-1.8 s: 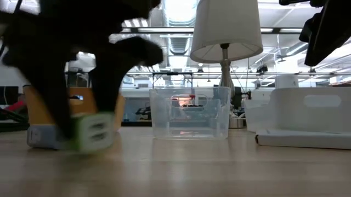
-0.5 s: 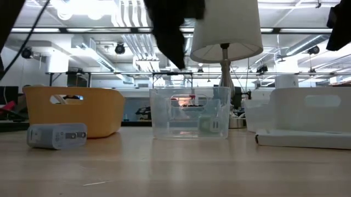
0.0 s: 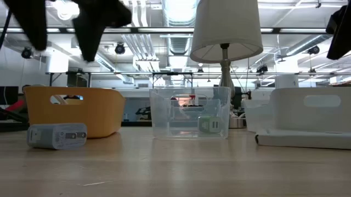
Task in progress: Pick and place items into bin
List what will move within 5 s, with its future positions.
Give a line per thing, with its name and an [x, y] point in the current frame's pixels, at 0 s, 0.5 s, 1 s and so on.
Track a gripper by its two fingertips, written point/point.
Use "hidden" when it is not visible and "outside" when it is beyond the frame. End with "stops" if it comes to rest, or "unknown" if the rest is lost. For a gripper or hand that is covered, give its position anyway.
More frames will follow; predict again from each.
pale lavender charger: [57, 136] [57, 136] [57, 136] [56, 137] [53, 137] [51, 137] [80, 77] [163, 43] [184, 90] [180, 116] [176, 127]
robot's left gripper: [89, 63]/[46, 50] [82, 83]/[44, 75] [85, 93]/[33, 87] [70, 132]/[7, 142] [74, 137]/[27, 140] [65, 139]/[33, 143] [84, 97]/[56, 93] [172, 35]/[170, 26] [186, 88]/[189, 86] [186, 90]/[190, 86] [192, 3]/outside
robot's right gripper: [338, 46]/[331, 58] [329, 37]/[323, 53] [322, 39]/[317, 54] [322, 38]/[318, 53] [322, 37]/[318, 53] [322, 37]/[318, 53] [322, 38]/[318, 54] [322, 38]/[318, 54] outside/[346, 47] outside outside

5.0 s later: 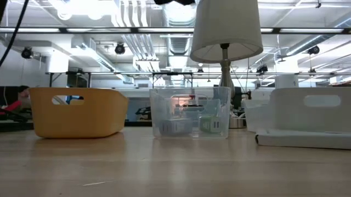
white and green card reader box: hidden hidden hidden hidden [299, 155] [293, 153] [290, 153] [281, 154] [280, 154] [279, 154] [278, 152]
robot's left gripper: [194, 8]/outside outside outside outside [239, 133]/[239, 133] [235, 120]/[235, 120] [240, 149]/[240, 149] [224, 140]/[224, 140] [287, 24]/[287, 24] [245, 118]/[245, 118] outside
robot's right gripper: outside outside outside outside outside outside outside [299, 85]/[290, 91] [249, 103]/[246, 106] [257, 136]/[256, 137] [265, 150]/[263, 150]

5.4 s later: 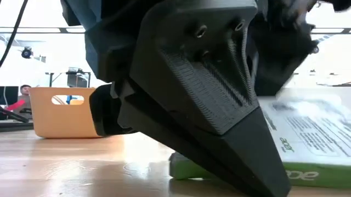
white and green card reader box: [275, 141] [298, 137] [327, 167] [330, 167] [331, 166] [329, 161] [321, 137] [312, 113] [319, 99] [312, 99] [302, 99]
robot's left gripper: [282, 188]/[282, 188] [267, 171]/[267, 171] [273, 174]/[273, 174] [303, 116]/[303, 116] [311, 91]/[311, 91] [318, 142]/[318, 142] [306, 191]/[306, 191] outside outside outside [293, 190]/[293, 190]
robot's right gripper: [262, 111]/[260, 113] [288, 4]/[282, 13] [299, 50]/[293, 54] outside outside outside outside outside outside/[341, 54] [310, 2]/[336, 58] outside

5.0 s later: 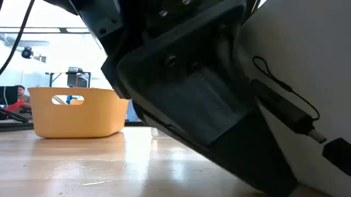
white and green card reader box: [302, 99] [306, 97] [307, 98] [307, 98] [301, 98] [294, 98] [312, 56] [310, 38] [288, 45] [288, 75] [288, 101]
robot's left gripper: [293, 190]/[293, 190] [301, 167]/[301, 167] [306, 161]/[306, 161] [305, 154]/[305, 154] [307, 153]/[307, 153] [258, 144]/[258, 144] [232, 105]/[232, 105] [196, 4]/[196, 4] [152, 18]/[152, 18] [165, 32]/[165, 32] [173, 37]/[173, 37]
robot's right gripper: outside outside outside outside outside/[347, 39] outside outside outside [292, 34]/[295, 35] [289, 73]/[292, 74] [283, 91]/[290, 94]

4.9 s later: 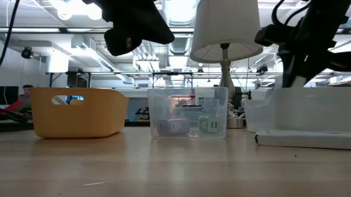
white and green card reader box: [288, 99] [291, 108] [291, 108] hidden hidden hidden hidden hidden hidden hidden hidden
white and green card reader box: [308, 139] [308, 139] [308, 139] [308, 139] [308, 139] [309, 140] [313, 146] [313, 146] [310, 148] [298, 155] [293, 157]
robot's left gripper: [173, 38]/[173, 38] [173, 37]/[173, 37] [173, 38]/[173, 38] [171, 41]/[171, 41] [162, 53]/[162, 53] [160, 50]/[160, 50] [163, 46]/[163, 46] [168, 63]/[168, 63] [232, 69]/[232, 69] [184, 148]/[184, 148] [195, 139]/[195, 139]
robot's right gripper: [284, 91]/[288, 92] [294, 90]/[310, 93] [299, 55]/[308, 60] [327, 109]/[327, 109] [337, 126]/[337, 126] [346, 135]/[346, 135] [312, 75]/[312, 75] outside outside [335, 134]/[335, 134] [305, 116]/[305, 116]

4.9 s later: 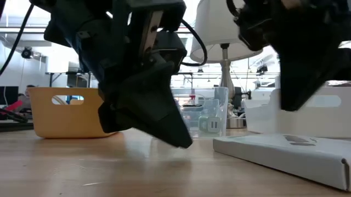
white and green card reader box: [293, 157] [294, 157] [294, 159] [292, 159] [284, 161] [275, 163] [269, 164] [269, 164] [269, 164] [273, 164] [255, 156]
robot's left gripper: [189, 145]/[189, 145] [204, 146]/[204, 146] [223, 144]/[223, 144] [226, 124]/[226, 124] [237, 139]/[237, 139] [205, 159]/[205, 159] [187, 102]/[187, 102] [150, 138]/[150, 138] [168, 163]/[168, 163] [186, 154]/[186, 154] [181, 158]/[181, 158]
robot's right gripper: [287, 110]/[287, 110] [328, 135]/[328, 135] [307, 127]/[307, 127] [331, 142]/[331, 142] [328, 141]/[328, 141] [320, 140]/[320, 140] [296, 130]/[299, 133] [291, 127]/[295, 131] [288, 133]/[292, 137] [308, 161]/[312, 164] [279, 132]/[281, 136]

